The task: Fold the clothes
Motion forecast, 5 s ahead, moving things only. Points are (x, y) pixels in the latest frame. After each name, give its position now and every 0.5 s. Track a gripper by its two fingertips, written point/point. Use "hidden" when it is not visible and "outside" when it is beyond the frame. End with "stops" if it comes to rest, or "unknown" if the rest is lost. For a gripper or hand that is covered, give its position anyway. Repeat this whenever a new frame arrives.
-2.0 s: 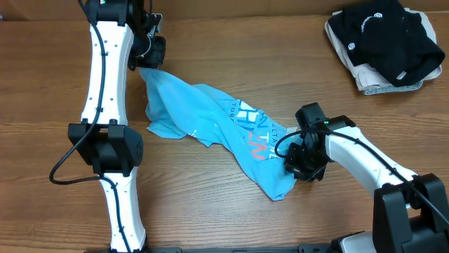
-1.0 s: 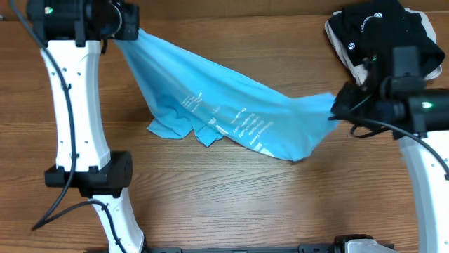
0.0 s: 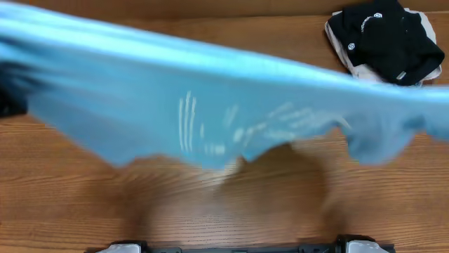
light blue t-shirt: (203, 97) (221, 130) (214, 118) (214, 110) (214, 123) (214, 132) stops
robot's left gripper: outside outside (81, 29)/(81, 29) (97, 32)/(97, 32) (98, 61)/(98, 61) (102, 86)/(102, 86) (93, 90)/(126, 91) (109, 89)/(128, 89) (106, 94)/(132, 93) (110, 101)/(131, 100) (116, 93)/(116, 93)
robot's right gripper: outside outside (355, 28)/(356, 28) (326, 32)/(326, 32) (319, 78)/(319, 78) (302, 104)/(303, 104) (292, 109)/(314, 112) (289, 99)/(311, 102) stops

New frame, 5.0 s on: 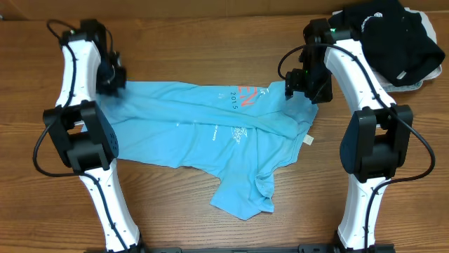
light blue t-shirt: (214, 132) (200, 126) (200, 127) (200, 127) (201, 126) (198, 106) (199, 110) (202, 122) (204, 128) stops
robot's left gripper: (116, 93)/(116, 93) (101, 45)/(102, 45) (105, 52)/(106, 52) (106, 54)/(106, 54) (105, 55)/(105, 55) (87, 15)/(88, 15) (93, 34)/(93, 34) (106, 78)/(106, 78) (89, 87)/(122, 85) (54, 39)/(98, 37) (37, 47)/(88, 43)
robot's right gripper: (288, 99)/(312, 102) (287, 98)/(311, 101) (278, 110)/(297, 114) (261, 119)/(276, 122) (279, 116)/(279, 116) (313, 27)/(313, 27) (317, 53)/(317, 53) (297, 99)/(298, 99) (285, 110)/(302, 113) (311, 82)/(333, 84) (299, 123)/(323, 126)

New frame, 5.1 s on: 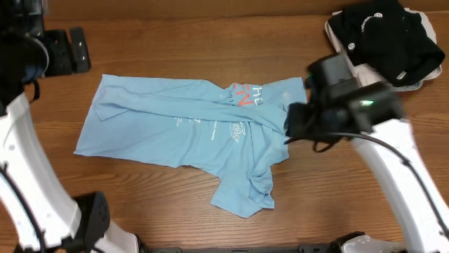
light blue t-shirt: (205, 129) (205, 129) (205, 129) (210, 131) (222, 131) stops
robot's left gripper: (34, 54)/(86, 49) (63, 82)/(106, 75) (71, 81)/(113, 74) (70, 78)/(112, 72) (74, 75)/(115, 69) (65, 102)/(107, 89) (60, 138)/(93, 115) (78, 163)/(98, 141) (87, 163)/(105, 144) (91, 157)/(103, 143) (98, 150)/(99, 150)
robot's right gripper: (286, 129)/(308, 133) (273, 149)/(288, 153) (278, 158)/(286, 160) (314, 144)/(314, 144) (333, 121)/(345, 129) (332, 115)/(352, 126) (306, 145)/(329, 156) (297, 162)/(318, 173) stops

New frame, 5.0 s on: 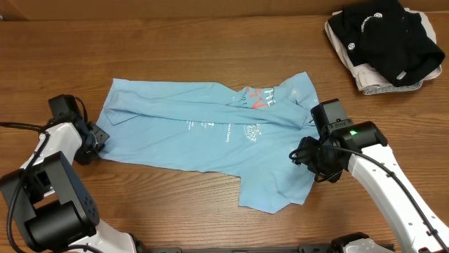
light blue t-shirt: (222, 131) (222, 132) (222, 132) (222, 132) (223, 131) (224, 130) (236, 132) (236, 131) (231, 129) stops
robot's left gripper: (98, 150)/(98, 149) (101, 148)/(101, 148) (99, 144)/(100, 143) (99, 143)/(99, 143) (99, 142)/(99, 142) (96, 140)/(96, 140) (84, 129)/(84, 129) (79, 123)/(79, 123) (91, 117)/(91, 117) (79, 117)/(108, 101) (84, 129)/(114, 114)
robot's right gripper: (297, 161)/(317, 171) (294, 173)/(314, 183) (269, 199)/(287, 208) (270, 204)/(285, 211) (266, 204)/(283, 213) (288, 209)/(288, 209) (321, 184)/(321, 184) (324, 147)/(324, 147) (309, 111)/(309, 111) (299, 105)/(312, 109) (299, 101)/(316, 106)

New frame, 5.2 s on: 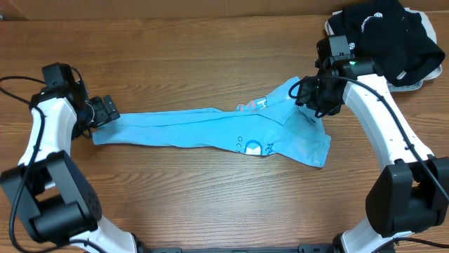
light blue t-shirt: (230, 129) (230, 129) (232, 129) (221, 132) (207, 134) (202, 135) (214, 134) (222, 134) stops
robot's left gripper: (85, 129)/(116, 115) (101, 133)/(124, 125) (116, 131)/(116, 130) (99, 126)/(100, 126) (72, 123)/(72, 123) (87, 111)/(88, 111) (153, 99)/(153, 99) (184, 118)/(184, 118) (196, 131)/(201, 134) (216, 132)/(232, 139) (201, 76)/(226, 85)
robot's right gripper: (298, 102)/(315, 107) (297, 102)/(315, 107) (297, 104)/(315, 109) (294, 105)/(311, 110) (291, 109)/(310, 115) (290, 109)/(309, 115) (289, 108)/(309, 115) (288, 108)/(309, 115) (288, 107)/(309, 114) (288, 106)/(310, 114) (280, 123)/(310, 132)

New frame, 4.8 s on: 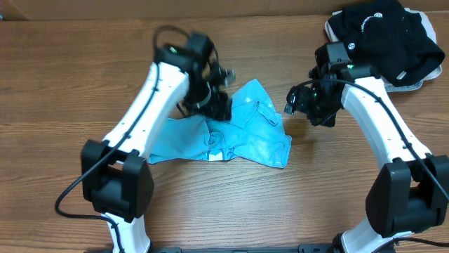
light blue t-shirt: (224, 134) (224, 134) (224, 134) (224, 134) (235, 131) (248, 129) (240, 132) (226, 141) stops
robot's left gripper: (212, 110)/(229, 115) (182, 70)/(212, 81) (170, 73)/(202, 85) (169, 73)/(201, 85) (170, 68)/(202, 80) (149, 63)/(182, 73) (103, 60)/(141, 63) (106, 64)/(142, 66) (111, 68)/(146, 69) stops
robot's right gripper: (285, 113)/(311, 121) (273, 125)/(301, 132) (269, 122)/(294, 127) (264, 133)/(275, 134) (294, 133)/(294, 133) (313, 116)/(313, 116) (228, 123)/(230, 123) (197, 146)/(223, 136) (254, 107)/(276, 111) (249, 114)/(269, 119) (250, 113)/(250, 113)

